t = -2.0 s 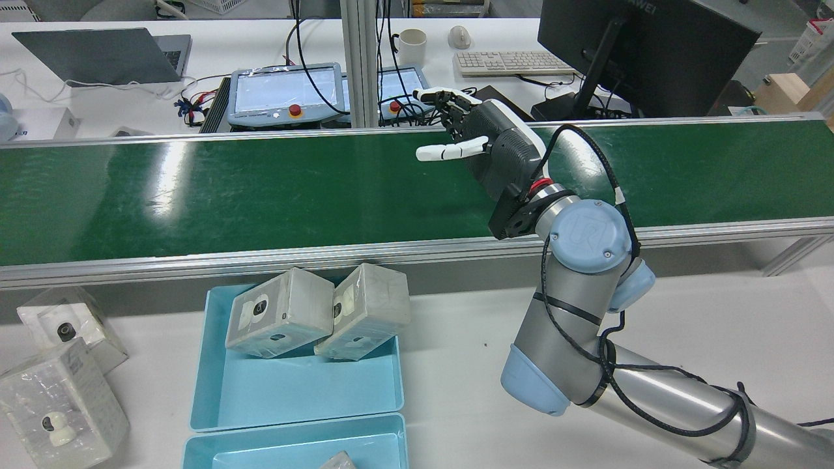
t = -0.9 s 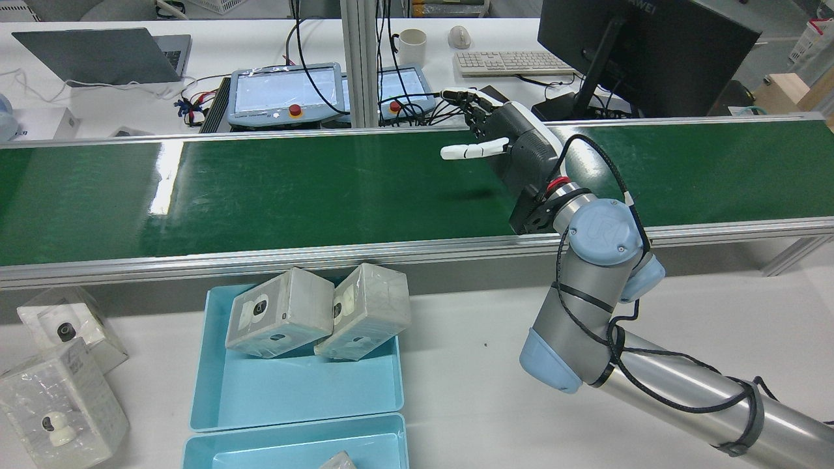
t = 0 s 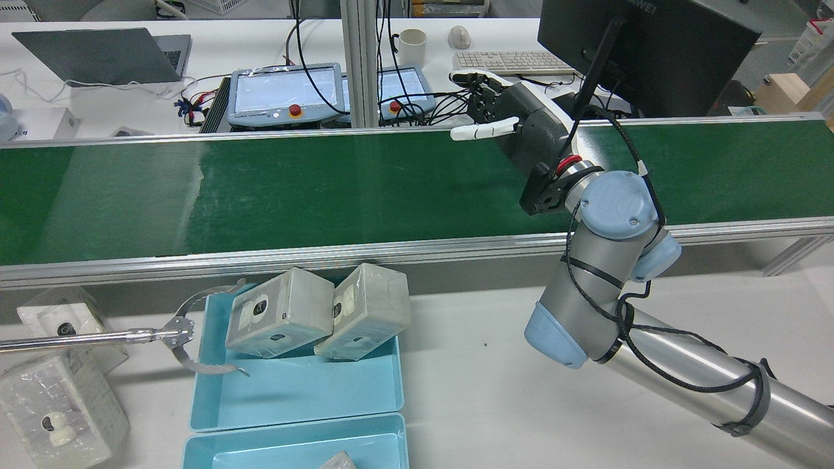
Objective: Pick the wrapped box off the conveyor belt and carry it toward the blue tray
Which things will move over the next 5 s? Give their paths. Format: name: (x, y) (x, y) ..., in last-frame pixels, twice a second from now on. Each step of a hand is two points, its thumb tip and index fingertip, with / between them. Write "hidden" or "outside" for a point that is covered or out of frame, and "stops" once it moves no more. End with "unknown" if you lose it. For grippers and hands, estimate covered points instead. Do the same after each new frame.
plastic-wrapped white box: hidden hidden hidden (1, 173) (6, 164) (16, 158) (35, 155) (53, 153) (76, 152) (103, 152) (130, 150)
plastic-wrapped white box: (362, 311) (362, 311) (362, 311) (362, 311) (333, 320) (268, 339) hidden hidden hidden hidden hidden
grey laptop: (110, 56) (110, 56) (110, 56) (110, 56) (110, 56) (111, 54) (121, 45) (124, 53) (104, 35) hidden hidden
five-fingered robot hand: (452, 134)/(450, 76) (443, 142)/(441, 83) (434, 149)/(432, 90) (429, 154)/(427, 94) (431, 155)/(430, 96) (433, 156)/(431, 96) (433, 156)/(431, 96) (433, 156)/(431, 96) (430, 153)/(426, 92) (424, 155)/(419, 93) (423, 155)/(418, 94)
human hand: outside outside outside outside (185, 42)/(178, 58) (170, 14)/(162, 23) (117, 13)/(126, 24) (121, 54)/(123, 73) (89, 29)/(99, 44) outside outside

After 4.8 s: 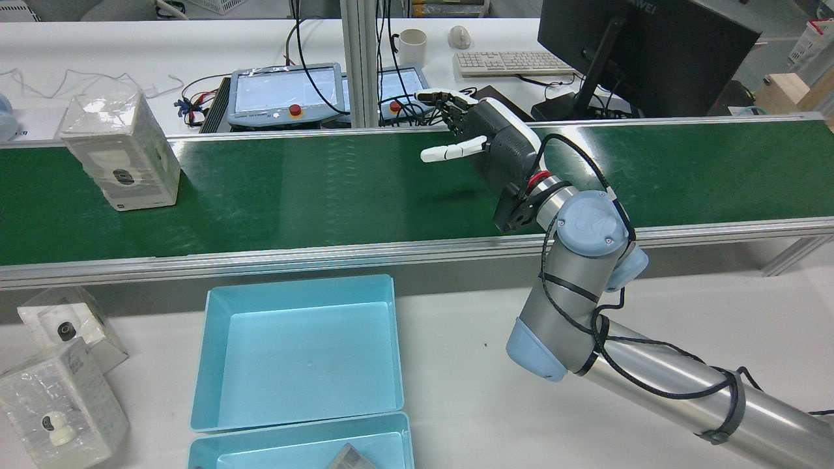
plastic-wrapped white box: (121, 150) (148, 150) (172, 148) (197, 147) (222, 146) (248, 145) (275, 144) (300, 142) (326, 141) (351, 141) (376, 140)
five-fingered robot hand: (422, 156)/(417, 95) (426, 154)/(421, 93) (432, 148)/(427, 87) (436, 144)/(431, 81) (438, 140)/(434, 79) (437, 145)/(432, 86) (437, 149)/(431, 90) stops

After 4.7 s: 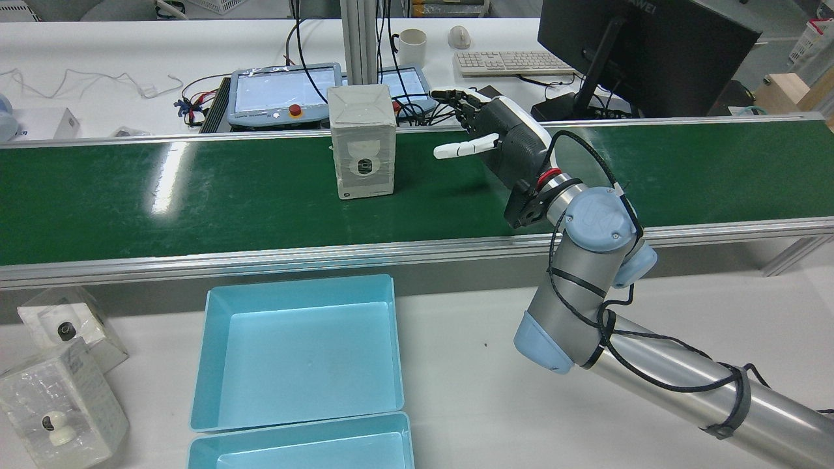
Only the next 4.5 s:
plastic-wrapped white box: (362, 141) (387, 140) (411, 139) (433, 137) (434, 134) (398, 137) (304, 157) (263, 185) (242, 220) (246, 291)
five-fingered robot hand: (435, 152)/(430, 92) (434, 155)/(431, 96) (432, 158)/(433, 100) (430, 161)/(433, 103) (424, 165)/(428, 104) (408, 178)/(393, 99) (325, 204)/(299, 105) (290, 234)/(260, 133) (275, 271)/(243, 165) (278, 249)/(257, 174)

